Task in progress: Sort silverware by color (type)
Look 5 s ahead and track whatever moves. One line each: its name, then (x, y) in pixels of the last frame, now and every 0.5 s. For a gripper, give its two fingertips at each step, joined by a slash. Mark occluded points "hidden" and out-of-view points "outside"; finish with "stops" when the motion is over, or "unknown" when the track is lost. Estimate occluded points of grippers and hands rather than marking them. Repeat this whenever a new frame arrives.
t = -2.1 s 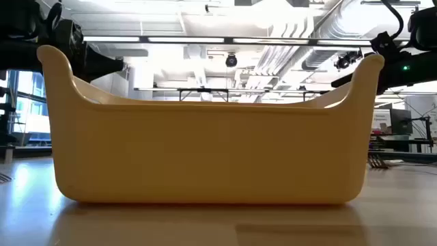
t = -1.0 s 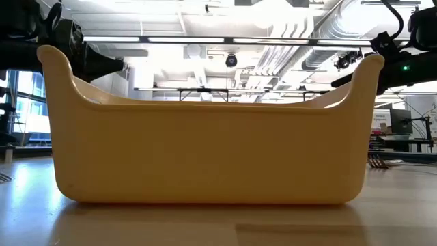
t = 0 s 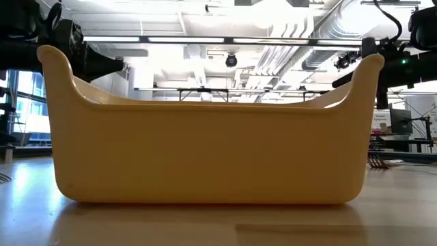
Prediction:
white-handled fork: (384, 162) (384, 162) (384, 162) (384, 162) (384, 162) (384, 162) (384, 162) (388, 162) (394, 163) stops
thin copper utensil: (417, 164) (417, 164) (417, 164) (417, 164) (417, 164) (417, 164) (417, 164) (412, 164) (406, 164) (406, 164) hidden
robot's right gripper: (333, 85)/(333, 85) (340, 20)/(340, 20) (326, 33)/(326, 33) (308, 41)/(308, 41) (323, 56)/(323, 56) (377, 111)/(377, 111) (399, 131)/(406, 126) (425, 165)/(430, 158) (434, 178)/outside (431, 170)/(432, 170) (358, 104)/(358, 104)

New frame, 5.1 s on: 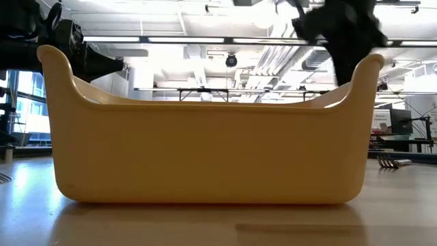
robot's right gripper: (336, 86)/(336, 86) (243, 53)/(243, 53) (226, 122)/(226, 122) (232, 141)/(232, 141) (237, 142)/(240, 141) (241, 95)/(243, 93) (271, 74)/(271, 74) (362, 68)/(361, 68) outside outside outside

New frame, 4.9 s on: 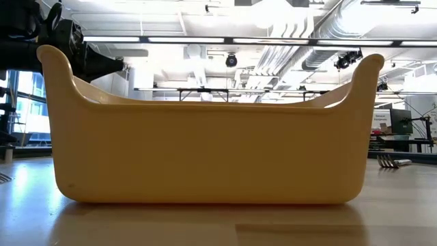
white-handled utensil: hidden hidden (434, 158) (418, 49) (320, 70) (188, 98) hidden hidden hidden hidden hidden
robot's left gripper: (123, 66)/(123, 66) (123, 66)/(123, 66) (123, 66)/(123, 66) (123, 66)/(123, 66) (123, 66)/(123, 66) (123, 66)/(123, 66) (123, 66)/(123, 66) (123, 66)/(123, 66) (123, 64)/(123, 64) (127, 46)/(127, 46) (131, 98)/(131, 98)
robot's right gripper: outside outside outside outside outside outside (205, 51)/(205, 51) (215, 37)/(215, 37) (259, 26)/(259, 26) (277, 57)/(277, 57) (274, 62)/(274, 62)

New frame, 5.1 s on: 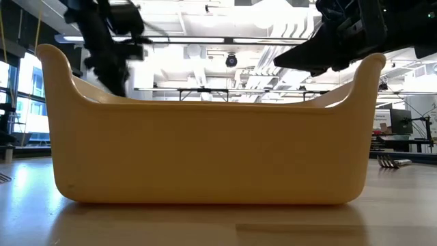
robot's left gripper: (124, 107)/(124, 107) (115, 133)/(113, 134) (113, 153)/(107, 155) (105, 159)/(102, 160) (85, 153)/(84, 153) (73, 132)/(73, 132) (95, 138)/(92, 138) (104, 150)/(99, 151) (94, 159)/(90, 160) (99, 156)/(95, 157) (91, 159)/(87, 159)

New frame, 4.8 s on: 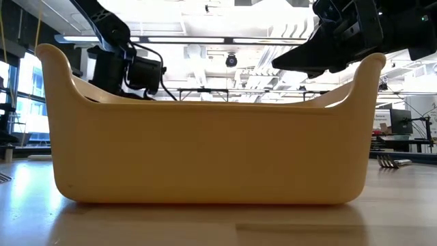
white-handled spoon: (75, 157) (78, 157) (80, 152) (85, 131) (108, 99) (143, 60) (178, 43) (208, 100) hidden hidden hidden
robot's left gripper: (97, 156)/(93, 155) (90, 162)/(87, 163) (90, 159)/(90, 159) (95, 133)/(94, 133) (110, 75)/(110, 75) (158, 1)/(158, 1) (225, 41)/(225, 41) (247, 108)/(247, 108) (239, 121)/(239, 120) (150, 40)/(150, 40) (53, 108)/(50, 107)
robot's right gripper: (272, 65)/(272, 65) (272, 65)/(272, 65) (272, 65)/(272, 65) (272, 66)/(272, 66) (272, 66)/(272, 66) (272, 65)/(272, 65) (272, 65)/(272, 65) (273, 69)/(273, 69) (274, 70)/(274, 70) (276, 76)/(276, 76) (273, 74)/(273, 74)

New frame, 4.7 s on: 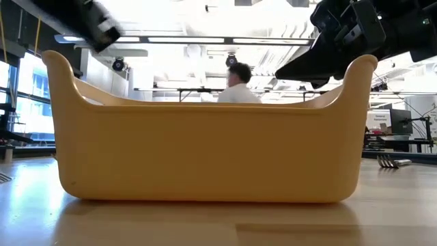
silver fork: (68, 159) (68, 159) (68, 159) (68, 159) (68, 159) (68, 159) (58, 160) stops
robot's left gripper: (94, 47)/(94, 47) (62, 122)/(52, 121) (94, 141)/(77, 143) (96, 159)/(78, 166) (90, 163)/(77, 168) (86, 165)/(77, 168) (79, 156)/(71, 158) (99, 112)/(92, 112) (160, 74)/(158, 74) (204, 96)/(205, 96) (204, 126)/(204, 127)

